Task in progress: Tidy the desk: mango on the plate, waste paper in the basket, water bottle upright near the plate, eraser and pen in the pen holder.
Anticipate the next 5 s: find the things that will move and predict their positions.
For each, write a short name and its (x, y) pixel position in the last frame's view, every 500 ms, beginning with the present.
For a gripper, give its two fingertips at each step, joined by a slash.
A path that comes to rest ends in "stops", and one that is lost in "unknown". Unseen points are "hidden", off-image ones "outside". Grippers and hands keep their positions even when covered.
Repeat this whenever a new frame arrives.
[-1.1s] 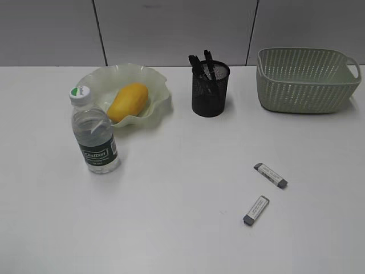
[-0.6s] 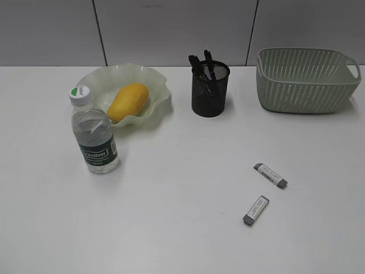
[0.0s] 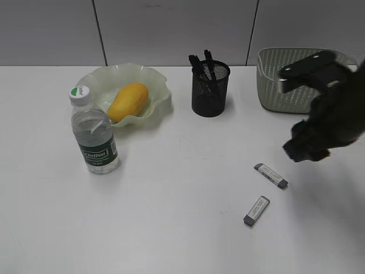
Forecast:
robot's left gripper: outside outside outside outside outside outside outside outside outside (59, 81)/(75, 90) (221, 188)/(244, 209)
robot's right gripper: (297, 152)/(317, 142) (263, 168)/(277, 157) (264, 165)/(265, 165) (252, 167)/(271, 154) (249, 153)/(255, 149) (220, 8)/(228, 7) (204, 59)/(223, 55) (319, 105)/(346, 94) outside stops

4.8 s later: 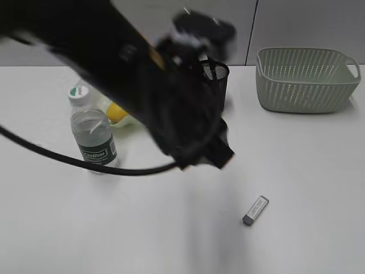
grey and white eraser: (256, 210) (256, 210) (252, 208) (253, 130) (213, 77) (215, 81) stops
robot's left gripper: (206, 144)/(224, 160) (245, 187)/(272, 206) (256, 199)/(265, 207) (246, 49)/(253, 51) (221, 42)/(227, 44) (206, 54)/(224, 58) outside outside outside stops

